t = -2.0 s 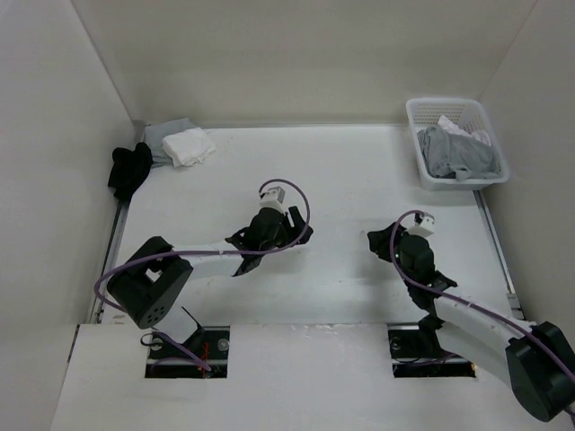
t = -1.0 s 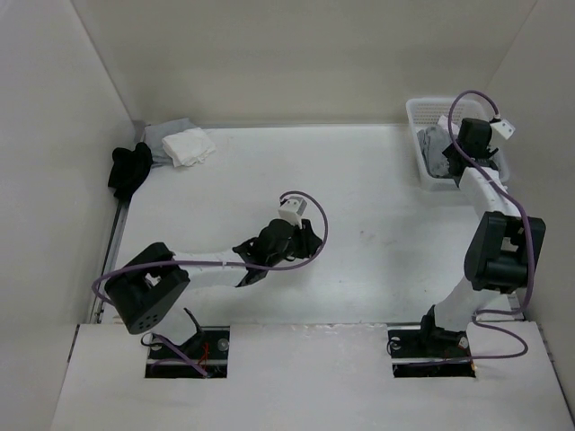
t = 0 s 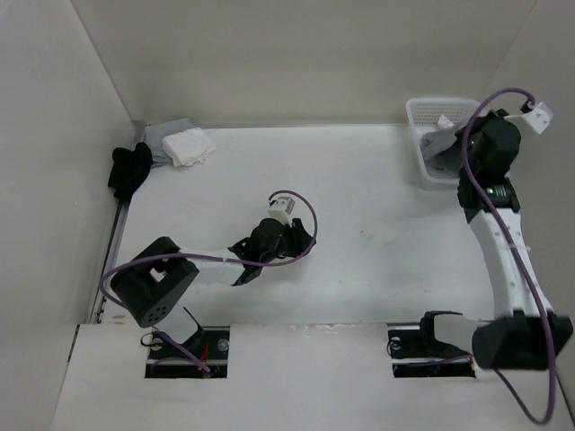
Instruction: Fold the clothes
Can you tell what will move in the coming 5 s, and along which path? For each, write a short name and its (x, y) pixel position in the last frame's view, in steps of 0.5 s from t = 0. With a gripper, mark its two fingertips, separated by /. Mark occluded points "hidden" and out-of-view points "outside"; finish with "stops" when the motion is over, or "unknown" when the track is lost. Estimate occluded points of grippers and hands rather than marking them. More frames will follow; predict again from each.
gray tank top: (454, 148) (386, 182) (305, 238) (298, 236) (295, 234) stops
robot's left gripper: (305, 238)/(314, 240) (278, 224)/(287, 222) (253, 215)/(261, 211) (231, 204)/(239, 199) (208, 217)/(213, 210) (213, 225)/(221, 217) (214, 214)/(222, 208) (218, 209)/(220, 207) (230, 206)/(231, 205) (230, 223)/(231, 222) (233, 222)/(235, 221)
robot's right gripper: (477, 116)/(477, 116) (438, 59)/(438, 59) (310, 123)/(310, 123) (247, 180)/(247, 180) (270, 202)/(273, 202) (304, 236)/(304, 236) (297, 240)/(297, 240) (295, 239)/(296, 239) (302, 245)/(310, 246) (298, 245)/(307, 249) (307, 242)/(312, 245)

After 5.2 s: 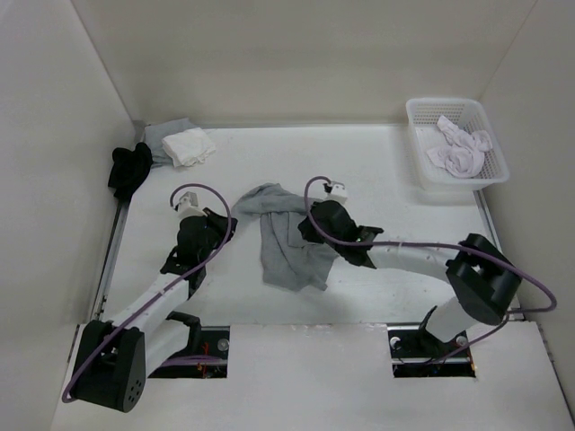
robot's left gripper: (233, 220)/(235, 219) (234, 221)/(235, 219) (234, 223)/(236, 222) (234, 223)/(236, 222) (234, 223)/(236, 222) (235, 223)/(236, 222) (235, 223)/(237, 222) (235, 223)/(237, 222) (235, 223)/(237, 222) (235, 225)/(237, 224) (195, 166)/(196, 165)
robot's right gripper: (300, 225)/(300, 225) (288, 240)/(293, 240) (288, 244)/(293, 244) (293, 244)/(294, 244) (300, 238)/(304, 238) (296, 235)/(300, 236) (300, 240)/(302, 240) (298, 235)/(301, 235) (299, 239)/(301, 239) (301, 237)/(301, 237) (415, 185)/(415, 185)

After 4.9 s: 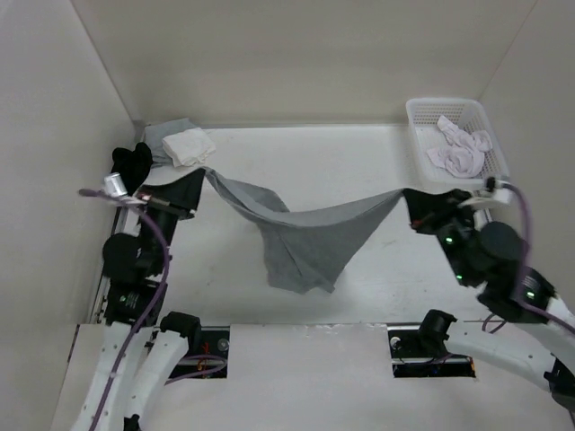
gray tank top: (305, 233) (290, 233) (288, 176) (289, 173) (290, 186) (286, 227) (287, 214) (291, 194) stops
robot's left gripper: (201, 168)/(203, 168) (178, 147)/(179, 147) (202, 91)/(203, 89) (143, 39)/(144, 37) (197, 206)/(198, 204) (200, 239)/(201, 237) (210, 160)/(211, 158) (211, 161)/(216, 152) (209, 238)/(215, 229) (212, 230)/(214, 227) (213, 230)/(214, 228)
robot's right gripper: (404, 187)/(404, 187) (412, 163)/(412, 163) (366, 76)/(366, 76) (418, 45)/(418, 45) (374, 242)/(374, 242) (368, 275)/(368, 275) (365, 168)/(365, 168) (359, 161)/(367, 166) (354, 233)/(356, 234) (355, 241)/(362, 245) (352, 244)/(357, 248)

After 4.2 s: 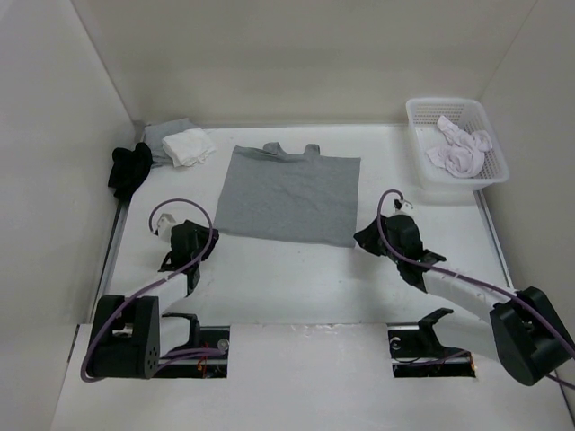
gray tank top: (290, 196) (290, 196) (290, 196) (291, 201) (296, 231) (287, 257) (291, 222) (291, 227) (292, 229) (293, 230) (304, 231)
robot's left gripper: (209, 239)/(214, 230) (213, 230)/(214, 227) (213, 230)/(214, 228) (215, 228)/(216, 226) (189, 189)/(190, 188) (196, 188)/(198, 186) (212, 166)/(213, 164) (203, 212)/(204, 210) (199, 239)/(202, 232) (225, 229)/(228, 225) (254, 227)/(258, 224)
robot's right gripper: (355, 234)/(357, 235) (355, 242)/(362, 247) (352, 243)/(357, 247) (351, 242)/(351, 242) (394, 214)/(394, 214) (380, 196)/(380, 196) (368, 167)/(368, 167) (375, 215)/(375, 215) (368, 247)/(375, 252) (358, 238)/(358, 238) (390, 210)/(390, 210)

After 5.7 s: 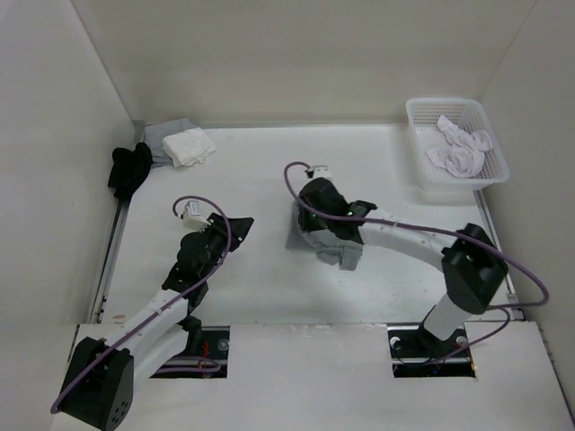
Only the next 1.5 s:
robot's left gripper: (247, 221)/(251, 218) (266, 228)/(271, 225) (265, 234)/(275, 231) (255, 236)/(267, 232)
robot's right gripper: (300, 219)/(305, 219) (347, 221)/(347, 221) (375, 242)/(383, 246) (379, 236)/(389, 242)

